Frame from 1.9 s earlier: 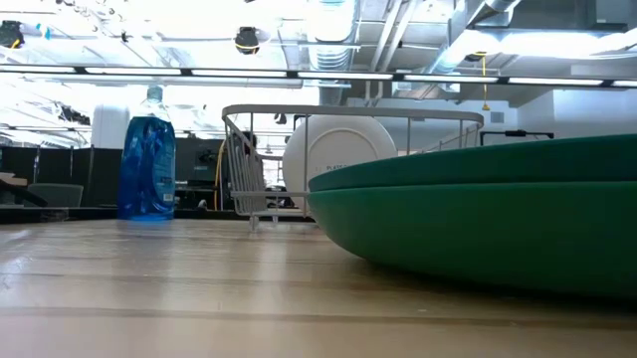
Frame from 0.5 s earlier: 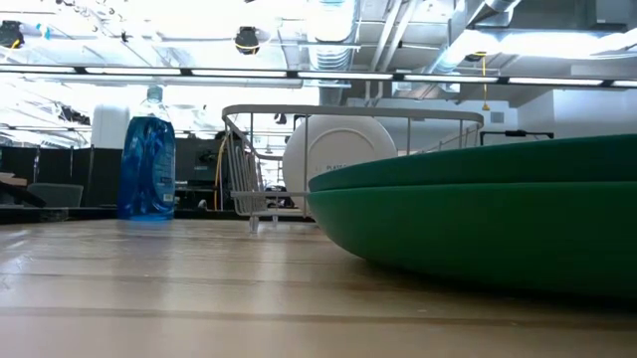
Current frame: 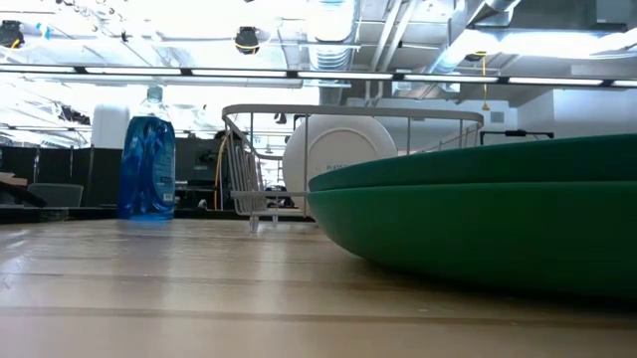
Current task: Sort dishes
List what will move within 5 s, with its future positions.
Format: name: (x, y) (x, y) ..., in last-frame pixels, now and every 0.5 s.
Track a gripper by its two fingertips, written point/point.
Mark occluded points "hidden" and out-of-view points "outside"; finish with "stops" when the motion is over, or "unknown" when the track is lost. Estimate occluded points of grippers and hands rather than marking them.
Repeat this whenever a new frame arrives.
white plate with printed logo: hidden hidden hidden hidden hidden (365, 14) (342, 64) (335, 91) (338, 101) (337, 105) (334, 107)
right gripper: outside outside outside outside outside outside (358, 19)/(370, 30) (358, 26)/(370, 36) (357, 37)/(369, 46) (354, 40)/(366, 49) (348, 39)/(361, 48)

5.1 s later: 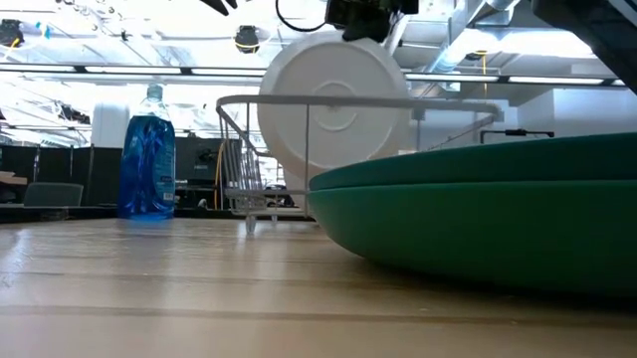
white plate with printed logo: (333, 107) (337, 99) (345, 97) (350, 107) (354, 117) (357, 126) (358, 131) (357, 132) (355, 139) stops
wire dish rack: (358, 160) (368, 152) stops
green plate: (527, 235) (539, 237) stops
dark teal plate: (527, 193) (539, 184) stops
left gripper: (226, 15)/(236, 8) (224, 21)/(233, 14) (224, 38)/(233, 32) (228, 41)/(237, 35) (231, 45)/(240, 39) (233, 47)/(242, 41) (233, 48)/(242, 42) (235, 47)/(243, 41) (235, 47)/(244, 41) (237, 46)/(246, 40) outside
right gripper: (347, 39)/(360, 48) (349, 24)/(362, 34) (352, 21)/(365, 31) (356, 29)/(367, 39) (360, 38)/(369, 47) (362, 50)/(372, 57) (365, 44)/(374, 60) (369, 27)/(374, 57) (367, 21)/(375, 55) (389, 9)/(400, 30) outside

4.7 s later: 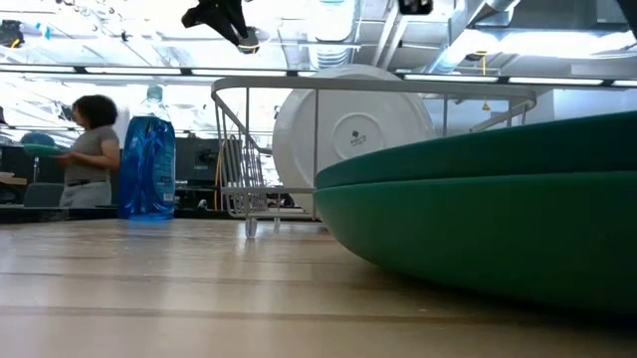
green plate: (541, 237) (541, 237) (541, 237) (541, 237) (541, 237) (541, 237) (539, 238) (539, 238) (539, 238) (527, 240) (496, 241)
dark teal plate: (541, 183) (541, 183) (541, 183) (541, 183) (541, 183) (541, 183) (539, 200) (539, 200) (539, 200) (527, 202) (496, 201)
left gripper: (238, 46)/(247, 39) outside outside outside (368, 82)/(400, 47) (370, 184)/(398, 164) (369, 211)/(412, 194) (370, 211)/(411, 194) (371, 211)/(406, 197) (361, 211)/(392, 199) (372, 165)/(405, 143)

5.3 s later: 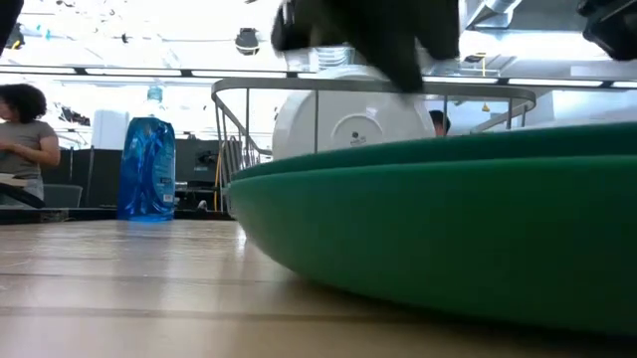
green plate: (480, 237) (511, 237) (524, 238) stops
dark teal plate: (480, 195) (511, 200) (524, 202) stops

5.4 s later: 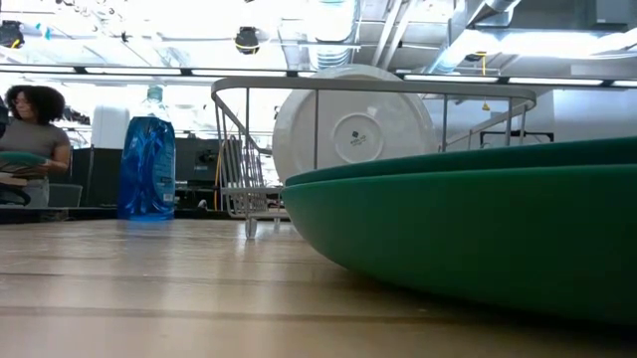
white plate with cross mark: hidden hidden hidden hidden (386, 0) hidden hidden hidden hidden hidden (362, 36)

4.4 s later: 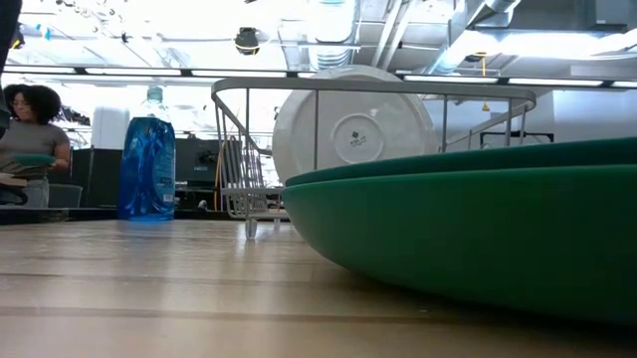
white plate with cross mark: hidden (362, 20) (362, 99) (361, 107) (359, 115) (358, 127) (357, 136) stops
left gripper: outside outside (333, 29)/(320, 38) (331, 40)/(318, 47) (329, 51)/(317, 57) (331, 47)/(306, 69) (337, 31)/(299, 51) (335, 40)/(290, 53) (310, 27)/(266, 34) (285, 17)/(242, 15) (274, 21)/(231, 11)

